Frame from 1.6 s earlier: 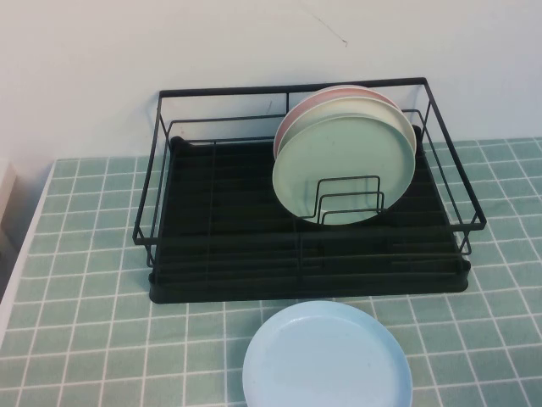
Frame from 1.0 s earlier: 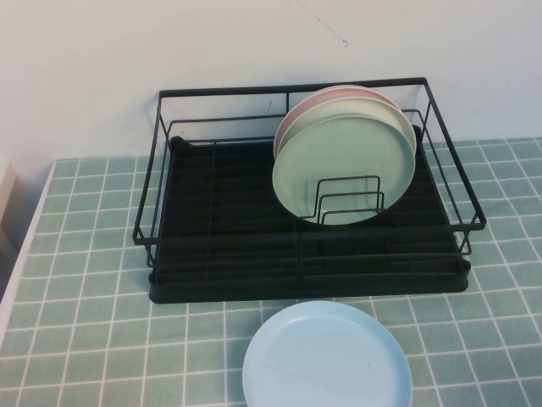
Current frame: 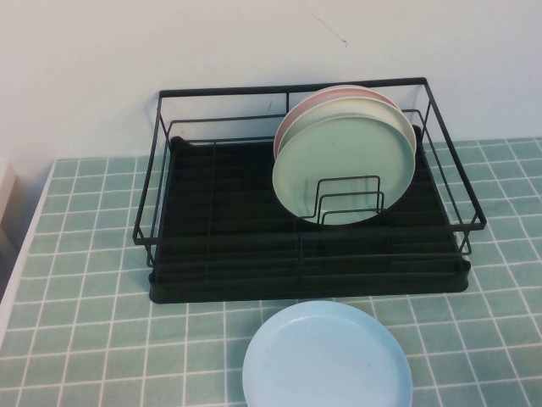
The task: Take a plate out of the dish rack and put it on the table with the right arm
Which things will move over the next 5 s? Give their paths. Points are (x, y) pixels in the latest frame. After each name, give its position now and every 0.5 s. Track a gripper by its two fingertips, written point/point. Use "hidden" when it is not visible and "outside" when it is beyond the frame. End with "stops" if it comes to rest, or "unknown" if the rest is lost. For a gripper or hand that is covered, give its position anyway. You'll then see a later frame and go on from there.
pale green plate: (344, 170) (344, 170) (344, 170) (344, 170) (344, 170) (344, 170) (344, 169) (355, 149) (385, 131) (361, 311) (341, 332)
robot's right gripper: outside outside outside (450, 117)/(450, 117) (375, 143)/(376, 114) (366, 131)/(368, 103) (362, 143)/(364, 116) (372, 116)/(373, 107) (443, 39)/(448, 28) (414, 305)/(420, 302) (383, 332)/(390, 332)

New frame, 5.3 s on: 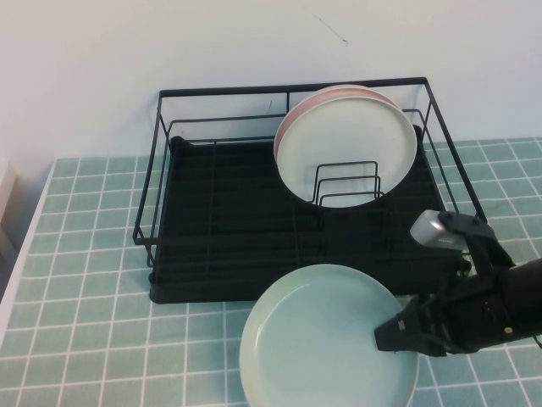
pale green plate: (329, 344) (333, 347) (333, 350) (330, 352) (328, 356) (329, 371) stops
robot's right gripper: (383, 338)/(389, 338) (382, 336)/(391, 334) (374, 345)/(395, 332) (379, 348)/(395, 328) (396, 337)/(407, 311) (402, 263)/(403, 257) (497, 191)/(498, 189) outside outside outside outside

